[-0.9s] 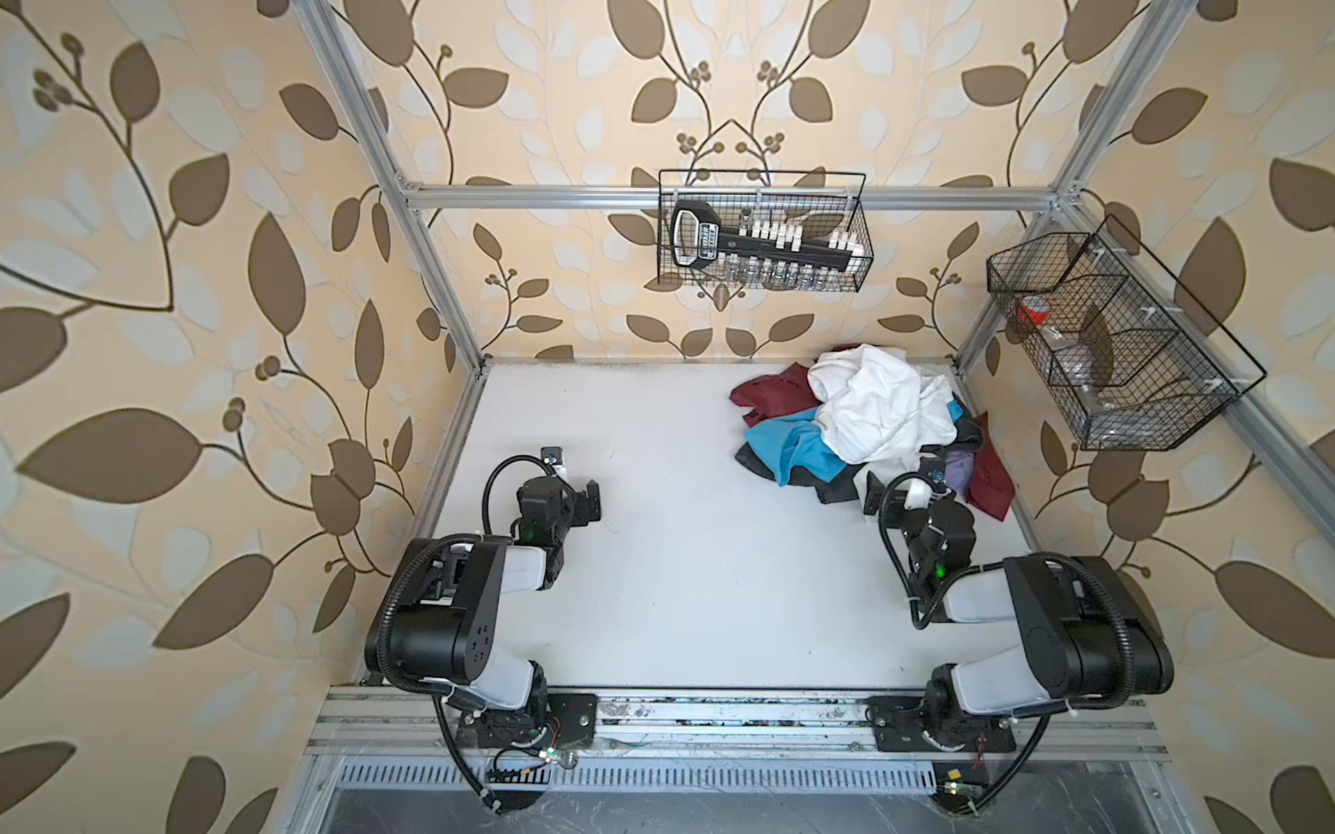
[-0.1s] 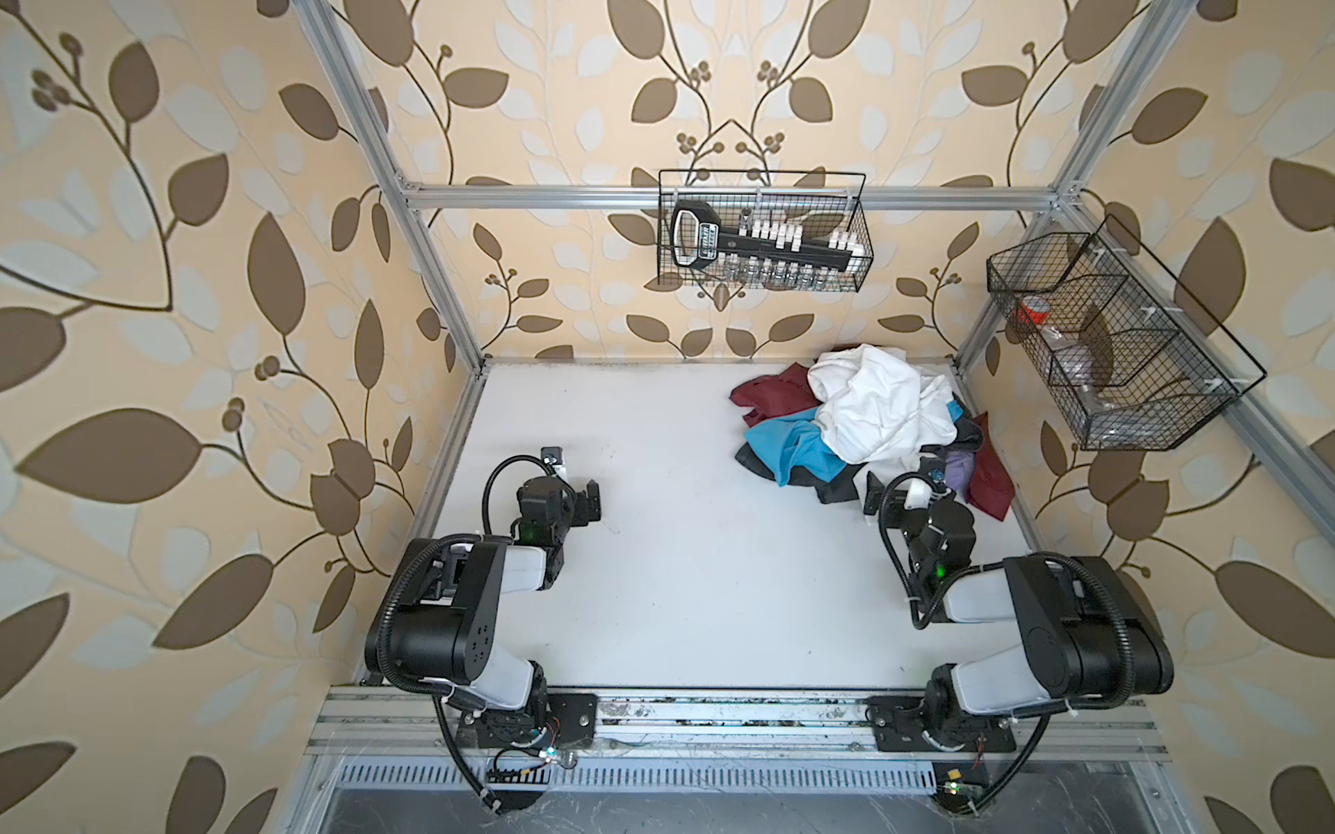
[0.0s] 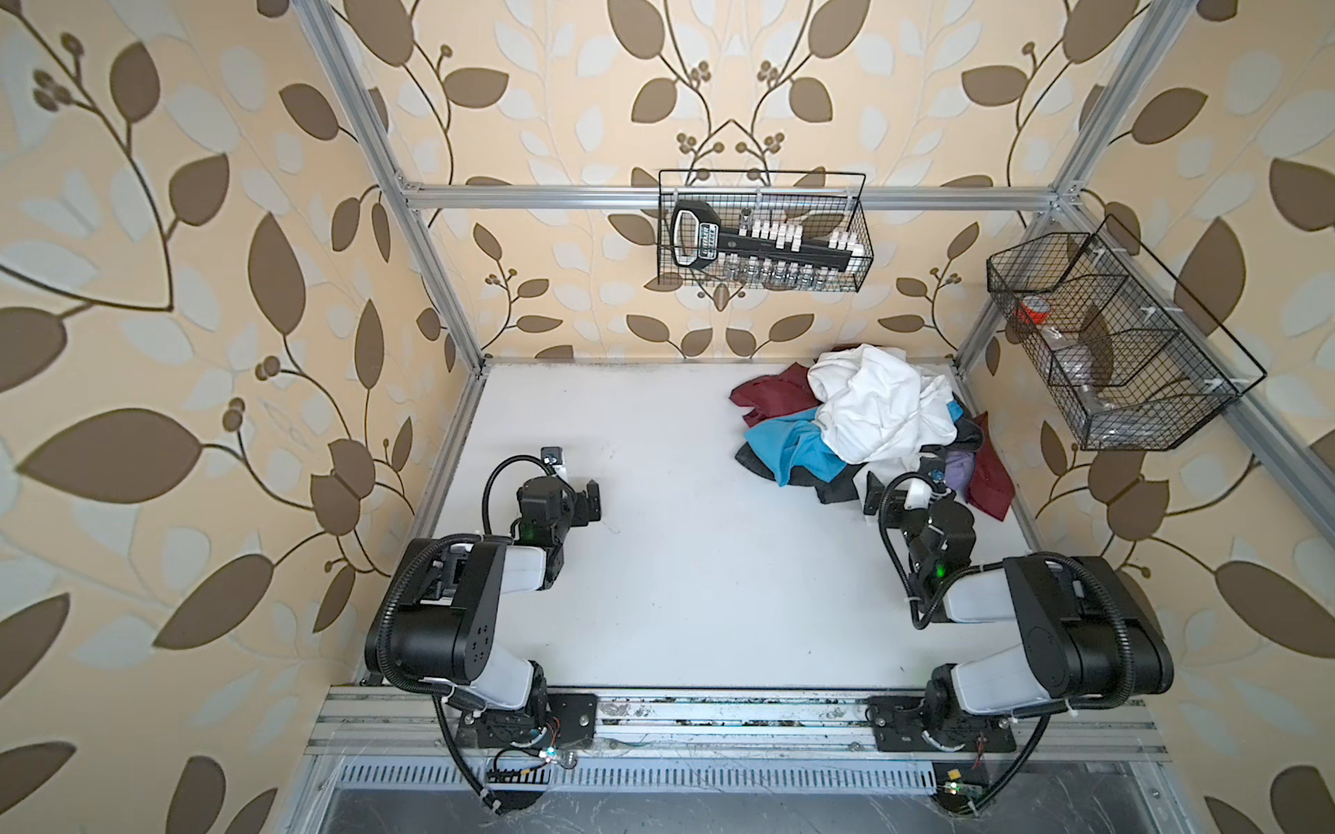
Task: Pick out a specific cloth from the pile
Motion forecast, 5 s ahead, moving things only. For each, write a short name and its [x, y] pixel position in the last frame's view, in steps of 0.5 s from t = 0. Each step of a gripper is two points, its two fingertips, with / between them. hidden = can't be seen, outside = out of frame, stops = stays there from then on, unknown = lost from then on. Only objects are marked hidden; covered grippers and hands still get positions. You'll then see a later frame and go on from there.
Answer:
teal cloth: [826, 438] [826, 438] [826, 438] [826, 438] [826, 438] [826, 434] [833, 408] [845, 385] [861, 366] [883, 341] [896, 334]
left gripper: [534, 484]/[594, 484] [517, 469]/[583, 465] [589, 463]/[640, 476] [651, 485]/[683, 510] [666, 497]/[694, 528] stops
right gripper: [870, 475]/[932, 477] [881, 446]/[945, 448] [830, 435]/[889, 433] [773, 450]/[815, 433] [773, 447]/[793, 437] [785, 434]/[796, 429] [813, 383]/[824, 379] [845, 336]/[855, 331] [881, 299]/[891, 295] [933, 228]/[943, 222] [930, 210]/[939, 203]

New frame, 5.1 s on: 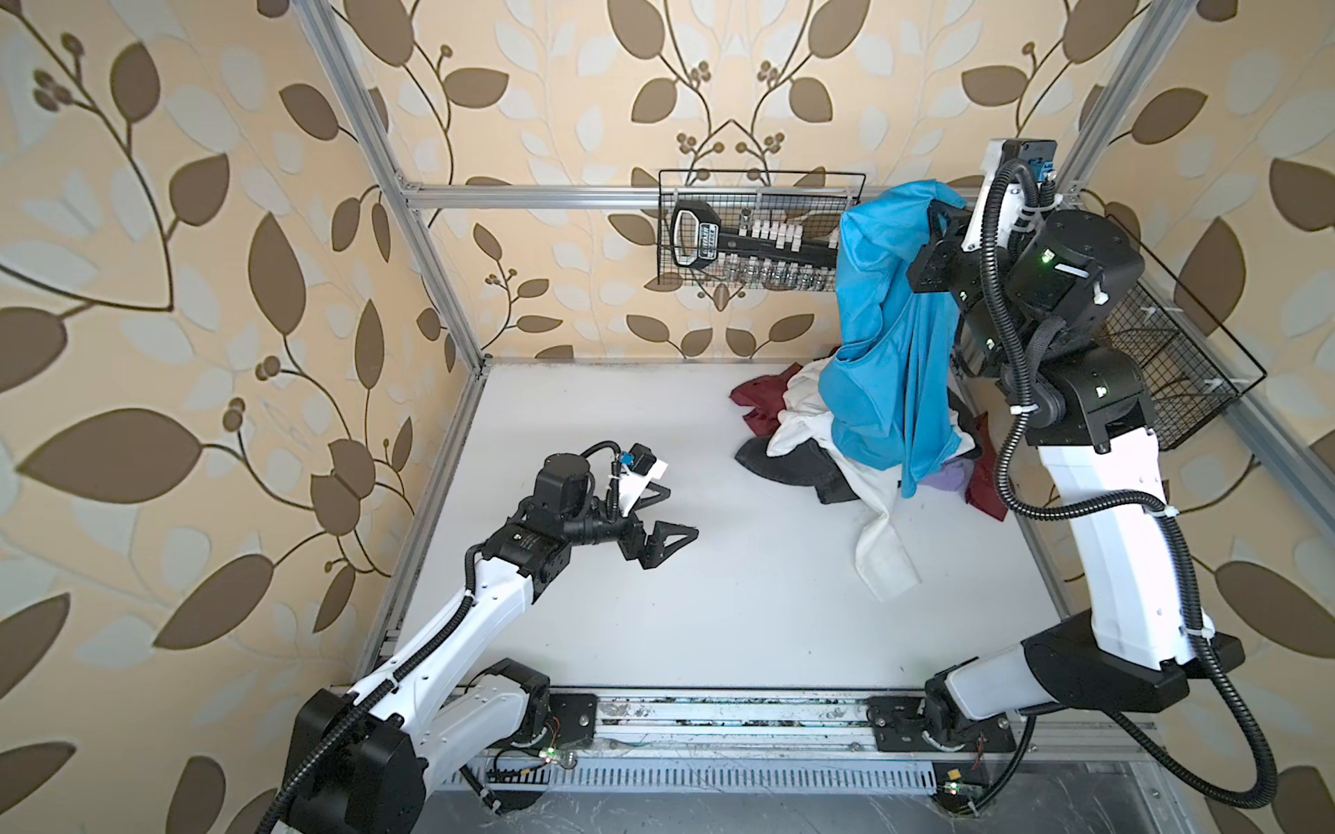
teal cloth: [897, 334] [778, 344] [669, 398] [664, 452] [637, 442] [590, 448] [588, 452] [598, 457] [608, 463] stops
left gripper: [672, 492]/[699, 534] [665, 494]/[695, 538] [658, 496]/[691, 540] [657, 496]/[690, 540] [659, 496]/[690, 540] [659, 496]/[690, 540] [659, 498]/[692, 543] [655, 498]/[692, 541] [650, 497]/[691, 537] [579, 488]/[638, 500] [522, 497]/[588, 497]
right gripper: [928, 208]/[937, 202] [778, 217]/[784, 211] [674, 311]/[678, 306] [672, 449]/[676, 445] [640, 461]/[645, 456] [599, 468]/[603, 464] [600, 476]/[613, 460] [682, 476]/[707, 457] [782, 474]/[820, 455] [865, 470]/[928, 469] [881, 477]/[944, 479]

